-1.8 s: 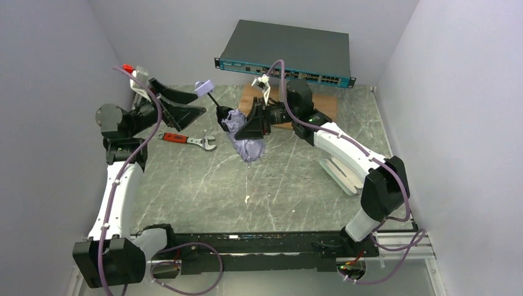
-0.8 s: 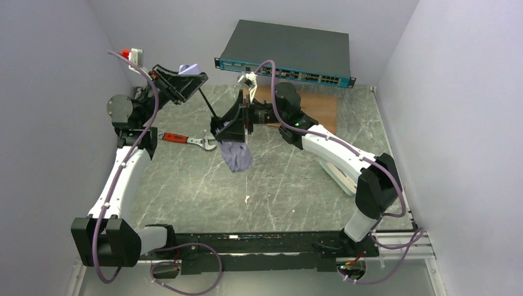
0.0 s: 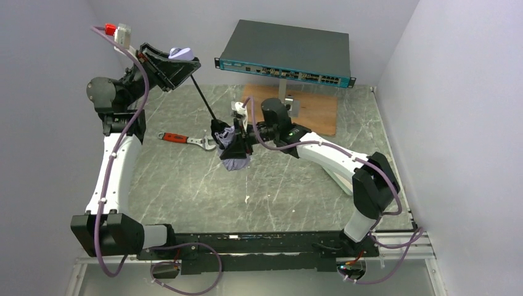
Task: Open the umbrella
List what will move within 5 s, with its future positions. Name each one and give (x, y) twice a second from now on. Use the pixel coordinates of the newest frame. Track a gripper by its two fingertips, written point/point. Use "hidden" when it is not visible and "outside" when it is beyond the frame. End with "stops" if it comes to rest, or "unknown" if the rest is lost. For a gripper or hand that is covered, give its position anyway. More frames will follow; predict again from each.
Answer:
lavender and black folding umbrella: (221, 127) (218, 121) (214, 124) (229, 119) (243, 144) (256, 168) (264, 173) (271, 174) (272, 173) (269, 171) (279, 166)
robot's left gripper: (195, 57)/(196, 60) (193, 52)/(195, 55) (191, 61)/(194, 65) (180, 61)/(193, 71) (186, 77)/(197, 97) (193, 111)/(200, 126) (197, 137)/(202, 155) (212, 160)/(214, 174) (219, 166)/(220, 170) (235, 165)/(236, 169) (201, 151)/(202, 155)
robot's right gripper: (221, 157)/(221, 152) (220, 150)/(220, 145) (214, 150)/(213, 145) (228, 147)/(228, 141) (248, 170)/(248, 163) (270, 185)/(269, 177) (288, 189)/(286, 182) (293, 192)/(291, 185) (295, 188)/(294, 181) (271, 182)/(270, 175) (311, 183)/(309, 176)

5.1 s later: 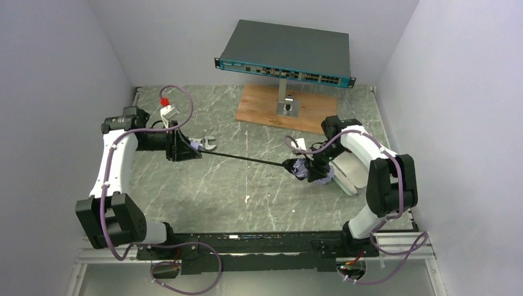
lavender and black folding umbrella: (282, 165) (287, 170) (263, 152) (247, 157) (244, 161) stops
robot's left gripper: (199, 151)/(200, 154) (177, 119)/(190, 137) (229, 141)/(228, 169) (243, 151)/(240, 161) (232, 160)/(232, 160) (230, 160)/(230, 160) (234, 161)/(234, 161) (234, 133)/(237, 152) (262, 155)/(260, 166) (257, 161)/(256, 169) (257, 154)/(255, 168)
robot's right gripper: (310, 181)/(309, 175) (315, 187)/(314, 181) (283, 176)/(283, 172) (269, 180)/(269, 177) (276, 172)/(275, 161) (275, 169)/(276, 153) (275, 170)/(275, 150) (271, 168)/(271, 161) (268, 170)/(270, 164) (270, 168)/(272, 162) (270, 167)/(271, 160)

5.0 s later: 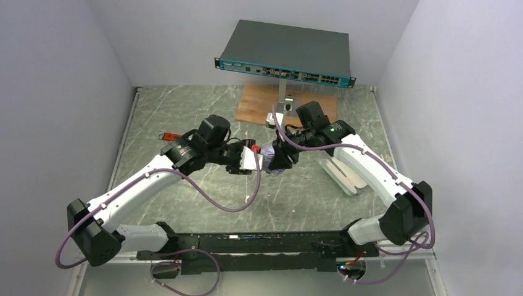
lavender and black folding umbrella: (244, 161) (244, 161) (244, 160) (244, 153) (246, 146) (248, 143) (237, 113) (224, 102) (214, 101) (200, 105) (218, 130)
robot's left gripper: (257, 153)/(255, 168) (256, 158)/(255, 163) (256, 159)/(255, 165) (258, 164)/(258, 164) (262, 174)/(259, 185) (229, 140)/(233, 159) (208, 121)/(221, 130) (192, 91)/(202, 88) (191, 84)/(194, 81) (191, 82)/(191, 82) (236, 128)/(236, 128)
robot's right gripper: (270, 167)/(271, 160) (269, 168)/(271, 161) (269, 167)/(271, 161) (268, 166)/(271, 160) (269, 150)/(271, 148) (273, 151)/(276, 147) (262, 138)/(266, 128) (253, 128)/(259, 118) (245, 130)/(251, 120) (240, 140)/(251, 121) (273, 153)/(286, 130)

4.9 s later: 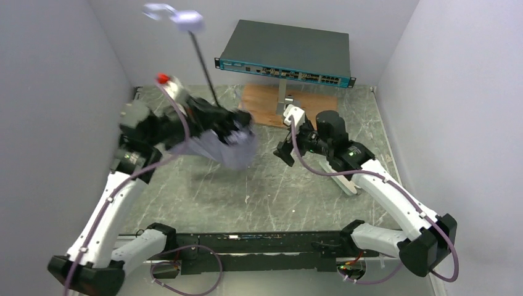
lavender and black folding umbrella: (215, 127) (231, 147) (239, 158) (244, 162) (248, 164) (248, 163) (249, 158) (251, 154) (252, 154) (256, 153) (257, 152)
robot's left gripper: (225, 109)/(225, 110) (242, 138)/(242, 138) (230, 125)/(230, 125) (242, 128)/(242, 129) (249, 124)/(249, 124) (217, 99)/(227, 116) (236, 130)/(239, 140) (245, 123)/(249, 131) (242, 130)/(247, 140) (243, 125)/(250, 137) (246, 125)/(252, 138)
robot's right gripper: (273, 152)/(287, 130) (275, 150)/(289, 129) (273, 151)/(285, 130) (263, 140)/(270, 121) (237, 138)/(239, 129) (238, 129)/(239, 127) (238, 123)/(239, 122) (240, 118)/(241, 117) (241, 117)/(242, 116) (239, 118)/(240, 117) (236, 121)/(237, 120)

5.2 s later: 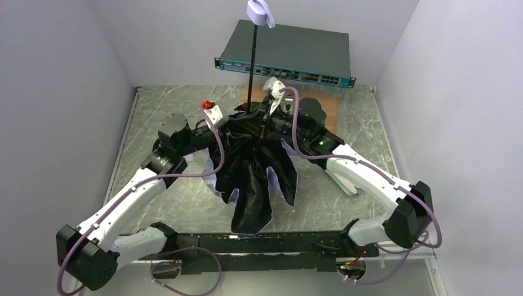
lavender and black folding umbrella: (253, 153) (254, 154) (255, 155) (257, 154) (257, 157) (258, 163) (263, 169) (267, 171) stops
robot's left gripper: (245, 123)/(251, 135) (247, 125)/(247, 125) (249, 131)/(249, 133) (250, 124)/(255, 134) (253, 128)/(256, 135) (238, 141)/(243, 154) (219, 148)/(225, 160) (222, 143)/(228, 159) (236, 145)/(240, 161) (248, 151)/(250, 164) (261, 149)/(262, 161)
robot's right gripper: (235, 120)/(236, 118) (231, 119)/(238, 107) (234, 102)/(234, 101) (236, 104)/(237, 102) (236, 108)/(236, 107) (237, 110)/(238, 109) (246, 127)/(247, 126) (249, 141)/(253, 132) (265, 157)/(272, 140) (270, 164)/(272, 156) (277, 170)/(278, 166)

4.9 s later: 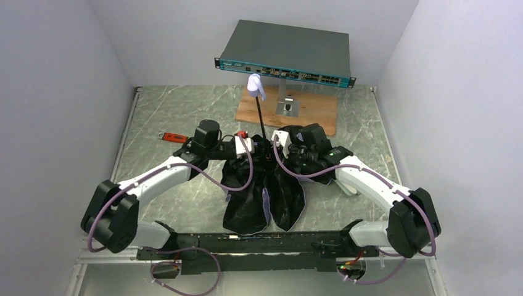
lavender and black folding umbrella: (268, 173) (269, 171) (265, 165) (254, 156) (257, 159) (256, 159) (254, 157) (250, 153) (248, 151) (247, 151) (247, 146)
robot's left gripper: (257, 148)/(259, 160) (266, 146)/(267, 154) (247, 144)/(247, 144) (232, 142)/(232, 142) (235, 144)/(235, 144) (236, 144)/(236, 144) (229, 143)/(229, 143) (216, 133)/(223, 143) (233, 121)/(237, 138) (246, 129)/(249, 141) (239, 124)/(250, 146)
robot's right gripper: (276, 170)/(277, 165) (281, 172)/(282, 168) (290, 175)/(290, 175) (292, 181)/(292, 180) (260, 147)/(267, 129) (241, 144)/(246, 132) (249, 134)/(250, 133) (252, 128)/(252, 128) (245, 127)/(245, 127) (243, 128)/(244, 127) (242, 121)/(242, 119)

